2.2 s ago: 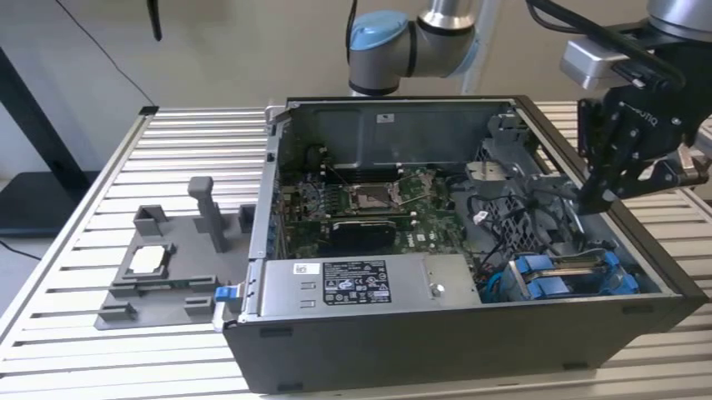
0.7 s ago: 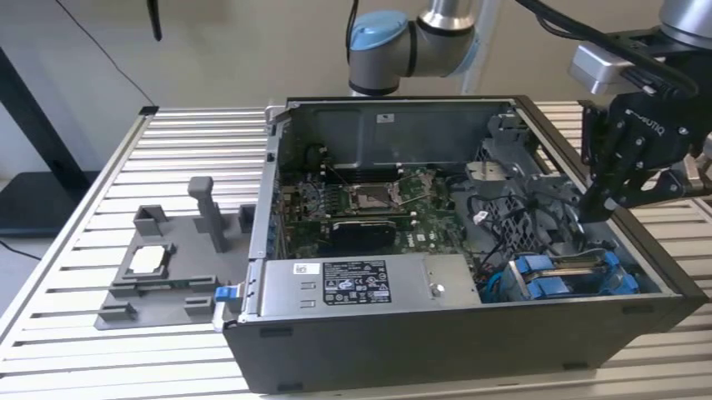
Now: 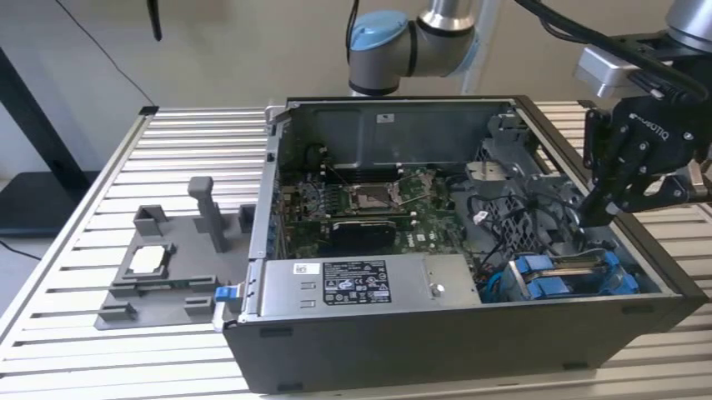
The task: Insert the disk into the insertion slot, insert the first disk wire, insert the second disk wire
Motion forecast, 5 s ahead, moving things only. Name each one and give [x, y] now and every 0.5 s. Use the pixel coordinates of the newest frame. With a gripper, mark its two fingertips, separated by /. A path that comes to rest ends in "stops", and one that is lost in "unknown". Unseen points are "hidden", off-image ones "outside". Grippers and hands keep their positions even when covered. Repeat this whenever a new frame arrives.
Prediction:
gripper: [588, 216]/[593, 222] [591, 219]/[596, 225] [593, 220]/[599, 227] [595, 225]/[600, 232] [596, 232]/[602, 238] [591, 236]/[597, 243] [587, 238]/[593, 245] [587, 239]/[592, 245] [585, 241]/[591, 247] stops

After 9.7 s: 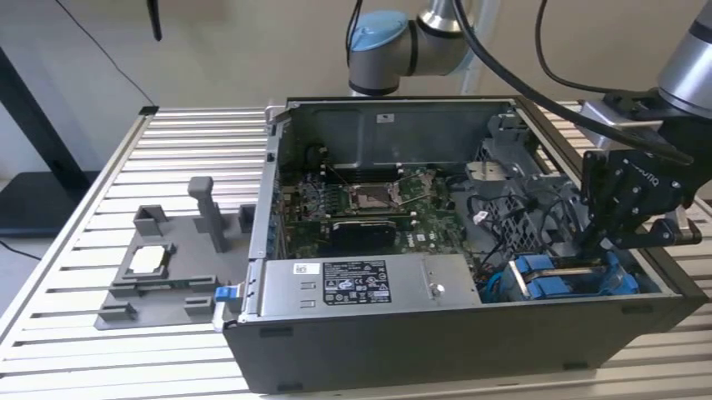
gripper: [583, 248]/[588, 254] [582, 249]/[587, 256] [581, 250]/[586, 256] [581, 250]/[586, 256] [581, 250]/[586, 256] [578, 246]/[589, 260] [580, 242]/[592, 258] [582, 239]/[594, 255] [583, 237]/[595, 253] [586, 232]/[599, 248] [588, 228]/[601, 244]

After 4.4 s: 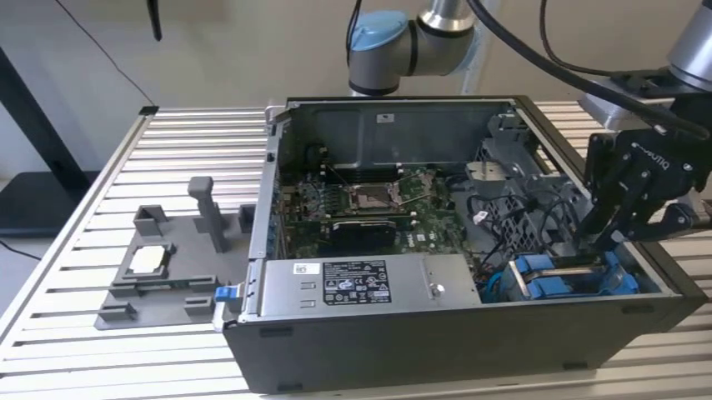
gripper: [585, 233]/[597, 250] [588, 229]/[601, 245] [588, 225]/[601, 241] [584, 220]/[597, 236] [581, 214]/[594, 229] [584, 206]/[596, 221] [587, 200]/[600, 215] [584, 196]/[597, 211] [580, 193]/[592, 207] [573, 192]/[585, 207] [565, 192]/[576, 207]

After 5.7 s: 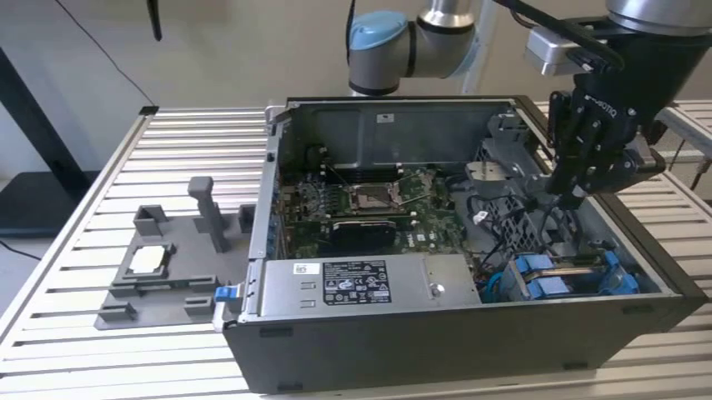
gripper: [553, 192]/[564, 207] [544, 192]/[555, 206] [535, 191]/[546, 205] [529, 189]/[539, 203] [529, 189]/[539, 203] [528, 191]/[538, 204] [525, 191]/[536, 204] [523, 191]/[535, 203] [520, 191]/[532, 203] stops

